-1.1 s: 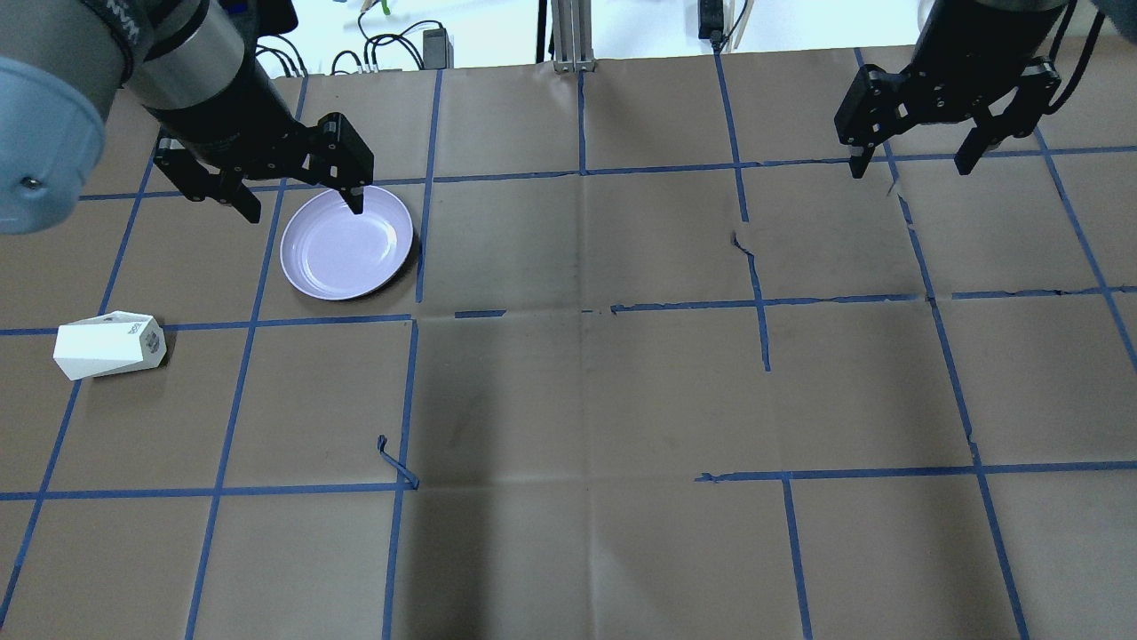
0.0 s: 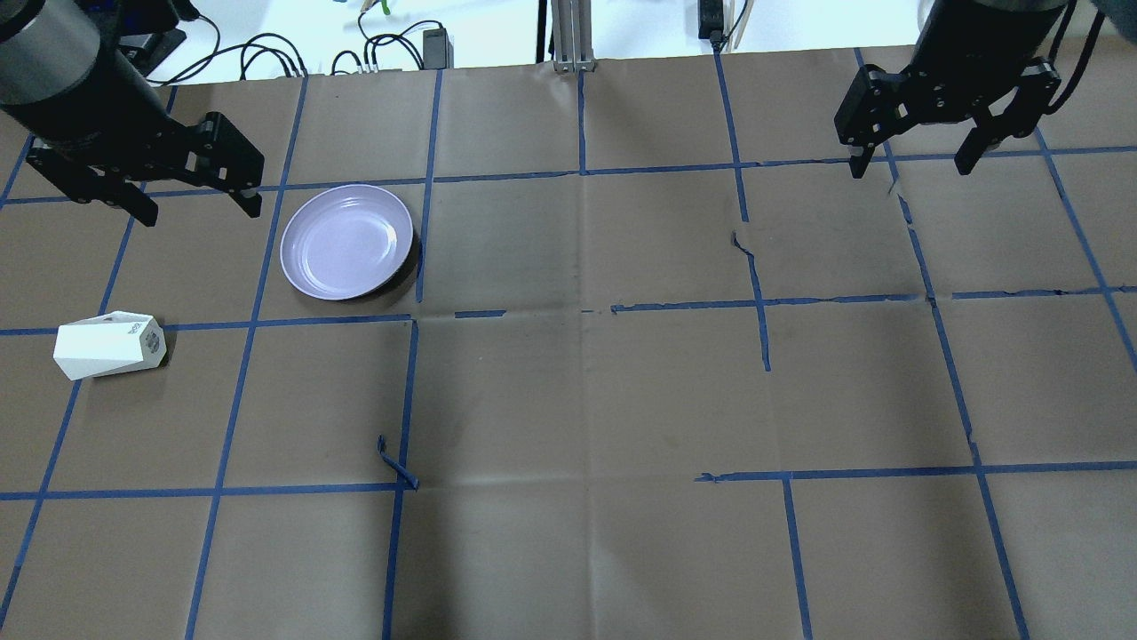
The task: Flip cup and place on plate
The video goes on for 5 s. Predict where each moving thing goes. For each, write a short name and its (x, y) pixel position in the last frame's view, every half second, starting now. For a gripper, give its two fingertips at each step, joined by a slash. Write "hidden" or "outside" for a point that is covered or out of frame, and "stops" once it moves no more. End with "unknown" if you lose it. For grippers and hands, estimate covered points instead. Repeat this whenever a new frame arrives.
white faceted cup: (110, 345) (110, 345) (110, 345) (110, 345) (110, 345) (110, 345) (109, 343) (104, 330) (91, 293) (156, 225) (248, 199)
robot's left gripper: (157, 217)/(253, 209) (34, 234)/(128, 231) outside/(18, 241) outside outside (23, 337)/(41, 327) (59, 351)/(67, 345) (68, 338)/(69, 336) (56, 292)/(57, 292) (121, 221)/(123, 220) (245, 187)/(247, 187)

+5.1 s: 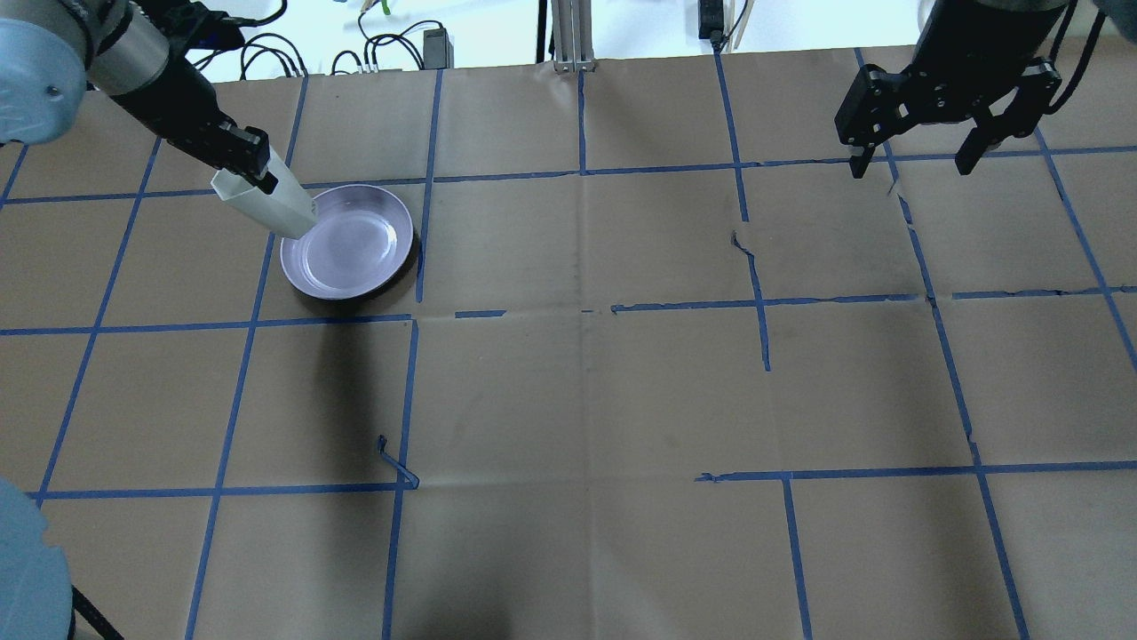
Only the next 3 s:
white faceted cup: (265, 196) (298, 223) (327, 246) stops
robot's left gripper: (263, 189)/(265, 189) (319, 222)/(321, 223) (334, 242)/(337, 243) (324, 235)/(350, 243) (295, 197)/(361, 205) (301, 174)/(384, 176) (282, 190)/(373, 191)

